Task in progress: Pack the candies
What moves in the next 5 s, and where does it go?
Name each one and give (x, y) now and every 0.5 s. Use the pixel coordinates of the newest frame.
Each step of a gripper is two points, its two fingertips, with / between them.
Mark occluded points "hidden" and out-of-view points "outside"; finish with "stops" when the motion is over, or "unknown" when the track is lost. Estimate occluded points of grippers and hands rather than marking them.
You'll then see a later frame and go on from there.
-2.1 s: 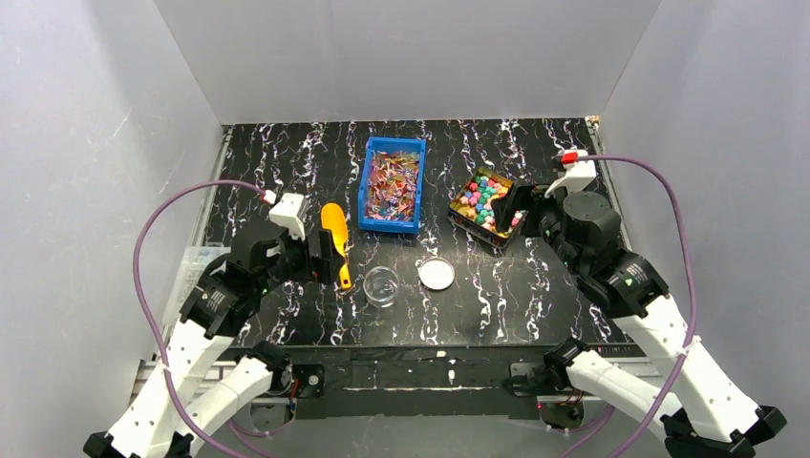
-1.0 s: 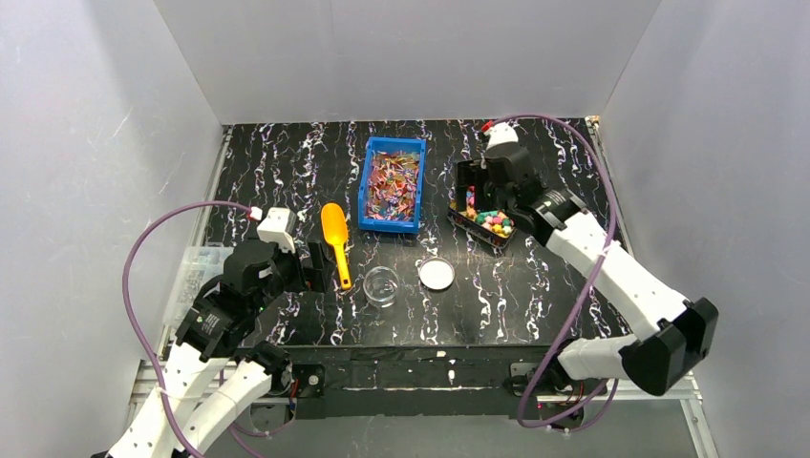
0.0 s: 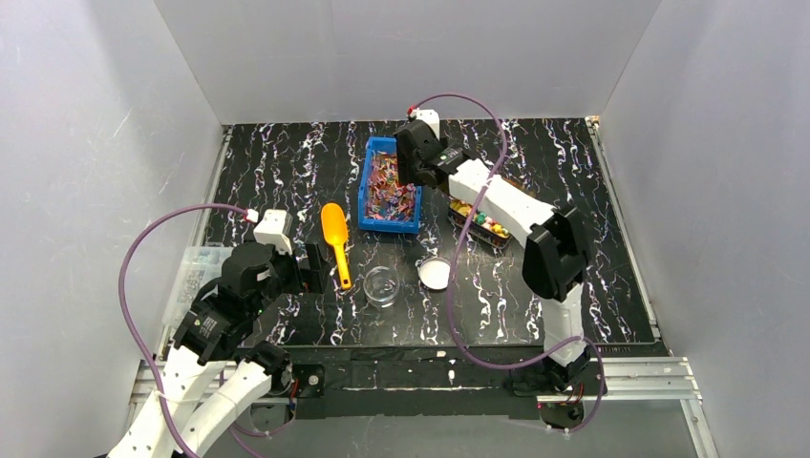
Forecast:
robot's right gripper: (408, 175)/(434, 173) (417, 180)/(432, 179) (418, 184)/(424, 184) (417, 184)/(423, 183) (413, 186)/(418, 185) (400, 191)/(420, 185) (430, 175)/(457, 172) (456, 175)/(483, 181) (458, 189)/(478, 197) (456, 185)/(470, 191) (460, 192)/(460, 192)

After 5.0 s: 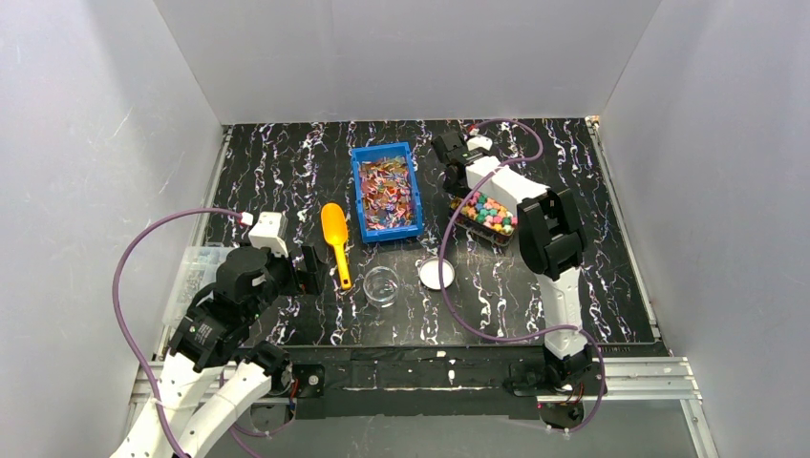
tin of colourful round candies: (489, 205) (487, 203) (476, 202) (467, 202) stops
robot's left gripper: (290, 257)/(327, 265) (289, 258)/(327, 266) (289, 258)/(327, 266) (289, 258)/(327, 266) (286, 258)/(325, 264) (275, 258)/(314, 262) (265, 259)/(306, 261) stops
robot's right gripper: (460, 192)/(461, 193) (457, 195)/(457, 195) (441, 206)/(441, 206) (425, 211)/(439, 209) (404, 210)/(428, 204) (358, 249)/(388, 236) (339, 266)/(369, 254) (332, 264)/(358, 255) (333, 259)/(352, 253) stops

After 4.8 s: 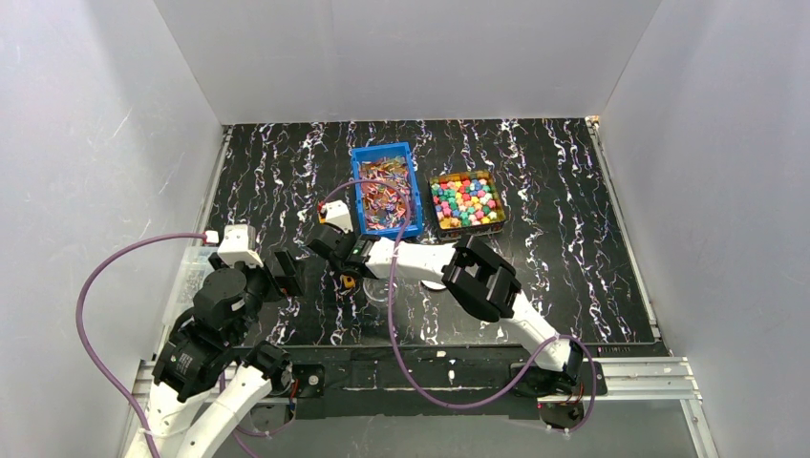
orange plastic scoop: (338, 242) (337, 234) (352, 235) (393, 262) (403, 318) (400, 325) (396, 329) stops
robot's left gripper: (263, 259)/(304, 261) (263, 260)/(303, 260) (282, 251)/(320, 255) (313, 264)/(346, 270) (336, 284)/(361, 290) (337, 314)/(357, 319) (341, 325)/(351, 328) (345, 327)/(347, 327) (347, 329)/(348, 330) stops
robot's right gripper: (336, 256)/(346, 253) (336, 254)/(346, 250) (354, 255)/(364, 248) (405, 283)/(413, 273) (418, 328)/(421, 315) (409, 334)/(410, 321) (399, 334)/(401, 320) (396, 336)/(398, 322) (396, 343)/(398, 317) (395, 356)/(395, 321) (392, 353)/(392, 324)

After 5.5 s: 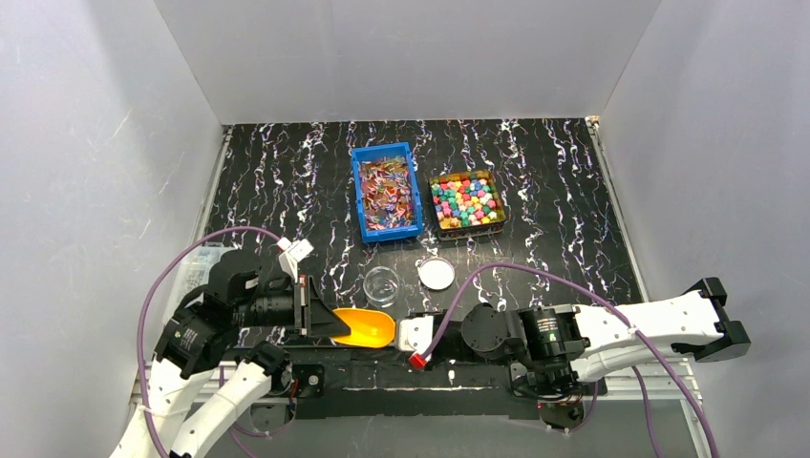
blue bin of lollipops: (387, 192) (387, 192) (387, 192) (387, 192) (387, 192) (387, 192) (387, 192) (386, 196) (383, 205) (383, 211) (385, 214)
orange plastic scoop: (394, 333) (401, 318) (411, 279) (423, 237) (429, 234) (432, 236) (434, 240) (433, 244) (431, 247) (422, 248) (410, 246)
small portion of lollipops: (386, 194) (386, 194) (386, 194) (386, 194) (386, 194) (386, 194) (386, 194) (385, 197) (381, 207) (380, 212) (380, 216)
robot's left gripper: (350, 331)/(351, 331) (346, 317)/(358, 322) (334, 274)/(364, 279) (344, 224)/(375, 224) (342, 194)/(366, 188) (352, 189)/(365, 185) (360, 187)/(363, 185) (361, 188)/(363, 187) (355, 208)/(358, 206) (359, 212)/(361, 210) (360, 216)/(362, 214)
robot's right gripper: (390, 339)/(392, 323) (396, 330)/(398, 315) (410, 292)/(416, 279) (434, 244)/(443, 235) (433, 243)/(443, 235) (434, 243)/(444, 236) (434, 247)/(443, 239) (434, 249)/(443, 242) (433, 258)/(442, 250) (426, 258)/(434, 251) (416, 259)/(424, 251)

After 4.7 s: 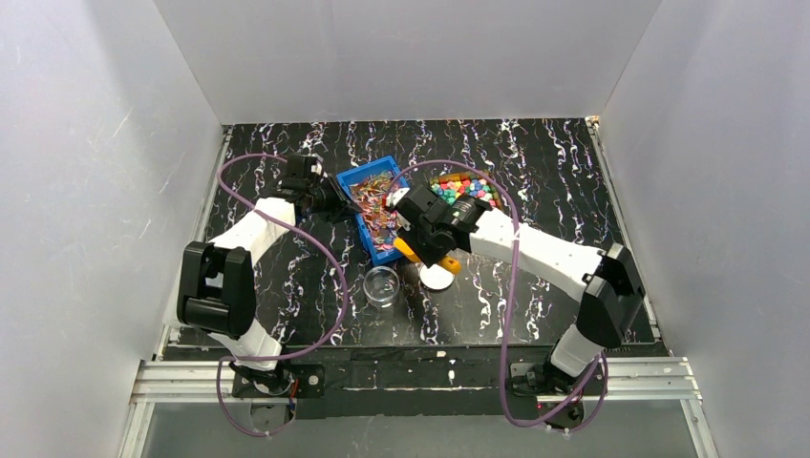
orange plastic scoop: (419, 248) (405, 244) (395, 239) (388, 232) (381, 223) (382, 217) (406, 220) (425, 237) (426, 256) (414, 278) (409, 284)
small portion of lollipops: (380, 213) (380, 218) (378, 219) (375, 218) (371, 211) (373, 207) (396, 211) (414, 228) (411, 249) (397, 272) (390, 280)
robot's left gripper: (359, 212)/(362, 210) (361, 218)/(363, 217) (361, 219)/(363, 217) (361, 219)/(363, 218) (361, 219)/(363, 218) (360, 222)/(363, 221) (359, 229)/(370, 225) (353, 230)/(371, 224) (353, 240)/(370, 237) (352, 266)/(367, 266) (350, 276)/(364, 277)
robot's right gripper: (424, 260)/(432, 252) (412, 256)/(420, 249) (402, 248)/(410, 242) (391, 239)/(399, 234) (384, 234)/(393, 229) (386, 227)/(394, 221) (410, 227)/(419, 221) (433, 248)/(442, 242) (432, 285)/(439, 276) (419, 297)/(425, 286) (408, 297)/(414, 285)

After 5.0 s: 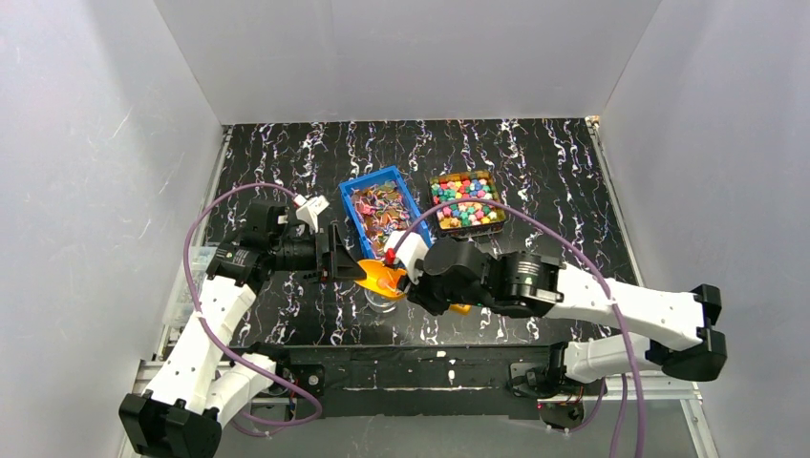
orange plastic scoop: (409, 285) (413, 287) (419, 289) (427, 303) (420, 302) (410, 298) (410, 284) (419, 263) (420, 250) (414, 247) (409, 242)
small portion of lollipops: (390, 281) (397, 284) (403, 284) (410, 296) hidden hidden hidden (381, 294) stops
robot's left gripper: (350, 276)/(364, 277) (353, 277)/(365, 279) (344, 266)/(362, 269) (326, 265)/(350, 269) (317, 272)/(344, 277) (320, 272)/(347, 278) (322, 270)/(349, 275) (331, 261)/(357, 259) (339, 252)/(362, 243) (348, 244)/(367, 235) (358, 243)/(369, 237)
robot's right gripper: (408, 297)/(414, 285) (410, 297)/(416, 285) (418, 296)/(425, 284) (429, 314)/(435, 304) (422, 314)/(430, 304) (417, 311)/(424, 301) (419, 306)/(426, 296) (425, 281)/(433, 272) (429, 259)/(438, 252) (423, 258)/(431, 251) (418, 255)/(427, 247)

